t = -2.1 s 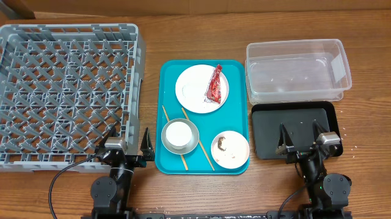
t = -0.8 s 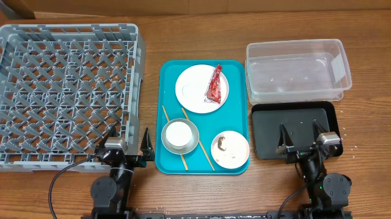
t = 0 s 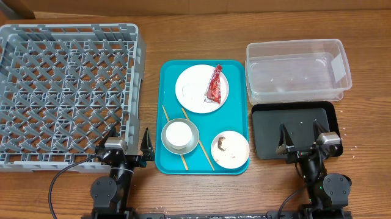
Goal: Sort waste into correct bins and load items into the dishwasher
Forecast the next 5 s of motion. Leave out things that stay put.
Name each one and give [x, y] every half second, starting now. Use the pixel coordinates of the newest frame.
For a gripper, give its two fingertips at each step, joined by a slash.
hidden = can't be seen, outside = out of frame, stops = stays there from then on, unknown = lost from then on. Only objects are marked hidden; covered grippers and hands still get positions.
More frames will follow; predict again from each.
red wrapper: [214, 85] [214, 85] [214, 85] [214, 85] [214, 85] hidden hidden [218, 89] hidden [281, 79] [283, 80]
robot's left gripper: [116, 128]/[147, 129] [115, 130]/[146, 130] [109, 133]/[142, 130] [107, 133]/[140, 128] [97, 132]/[129, 122] stops
robot's right gripper: [282, 125]/[313, 122] [281, 126]/[312, 123] [284, 106]/[317, 104] [252, 77]/[283, 74] [212, 65]/[238, 59] [204, 84]/[222, 82] [211, 90]/[214, 90] [225, 69]/[225, 69] [277, 61]/[281, 63] [231, 56]/[247, 58] [193, 93]/[210, 88]

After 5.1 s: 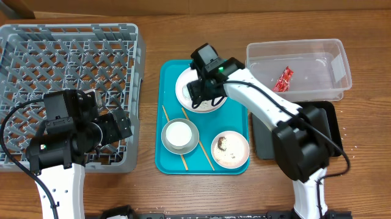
crumpled white napkin: [194, 91] [194, 91] [194, 91] [218, 82] [259, 66] [259, 74] stops
robot's right gripper: [193, 96]/[209, 91] [196, 101]/[205, 98] [197, 103]/[204, 101] [209, 96]/[209, 96] [265, 59]/[265, 60] [258, 61]/[286, 66] [268, 89]/[295, 94] [217, 152]/[239, 142] [208, 164]/[221, 158] [211, 162]/[215, 160] [216, 160]/[216, 160]

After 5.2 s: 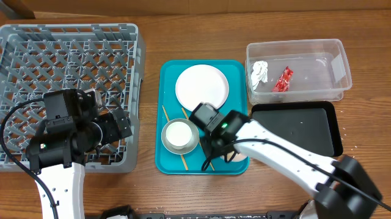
pink bowl: [232, 144] [266, 114] [277, 114] [287, 112] [296, 110] [300, 109] [299, 107] [290, 104] [262, 93] [226, 83] [206, 94]
brown food scrap: hidden hidden [285, 117] [294, 127] [303, 137] [307, 141] [307, 141] [307, 141] [307, 141] [307, 141] hidden
white rice: [231, 146] [267, 119] [285, 126] [289, 130] [293, 134] stops
robot's right gripper: [217, 151]/[217, 151] [251, 108]/[251, 108] [277, 105]/[277, 105] [304, 102]/[304, 102] [312, 99]/[312, 99] [313, 98]/[313, 98] [310, 99]/[310, 99] [296, 102]/[296, 102] [261, 86]/[261, 86] [207, 91]/[207, 91] [198, 106]/[207, 102]

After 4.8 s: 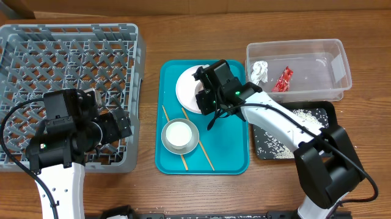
white cup: [178, 134] [178, 134] [178, 134] [184, 124] [194, 108] [199, 93] [198, 85] [197, 87] [199, 88] [177, 86] [109, 104]
robot's left gripper: [98, 131]/[129, 120] [98, 131]/[129, 120] [98, 131]/[129, 120] [98, 131]/[129, 120] [98, 131]/[129, 120] [130, 106]/[157, 103] [191, 85]/[206, 97] [202, 84]/[213, 100] [204, 85]/[212, 99] [189, 88]/[201, 95] [105, 111]/[120, 102]
robot's right gripper: [199, 100]/[201, 99] [192, 105]/[208, 98] [188, 131]/[200, 127] [191, 135]/[197, 133] [193, 132]/[193, 132] [224, 86]/[224, 86] [212, 87]/[212, 87] [209, 94]/[209, 94] [209, 94]/[209, 94] [209, 93]/[217, 96] [267, 98]/[283, 105]

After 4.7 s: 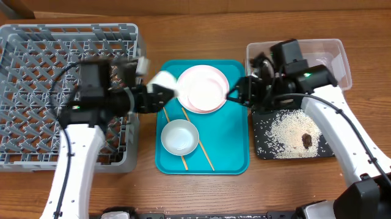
white cup: [162, 85] [86, 115] [65, 135] [70, 134] [74, 131] [78, 128] stops
robot's left gripper: [160, 92]/[175, 92] [79, 125]/[93, 111] [61, 141]/[75, 125] [63, 146]/[84, 122] [77, 129]/[99, 109] [152, 111]/[181, 111] [190, 136]/[203, 141] [195, 141]/[201, 143] [195, 143]/[197, 144] [194, 132]/[194, 132] [150, 80]/[150, 80]
robot's right gripper: [226, 98]/[239, 102] [284, 96]/[301, 103] [286, 96]/[303, 102] [286, 97]/[304, 104] [286, 97]/[304, 104] [284, 99]/[306, 107] stops

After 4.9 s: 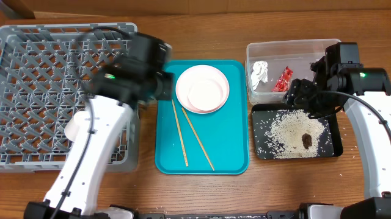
pink bowl: [205, 93] [205, 93] [205, 93] [205, 93] [205, 93] [205, 93] [206, 94] [190, 80] [160, 55] [131, 52] [103, 55]
grey bowl: hidden hidden [111, 85] [100, 92] [89, 100] stops
robot's left gripper: [163, 84]/[163, 84] [122, 77]/[122, 77] [108, 82]/[108, 82] [85, 104]/[89, 89] [98, 81]/[112, 76] [184, 76]/[209, 88] [208, 107]/[219, 114] [211, 103]/[211, 103] [178, 53]/[178, 53] [119, 41]/[119, 41] [99, 55]/[100, 53]

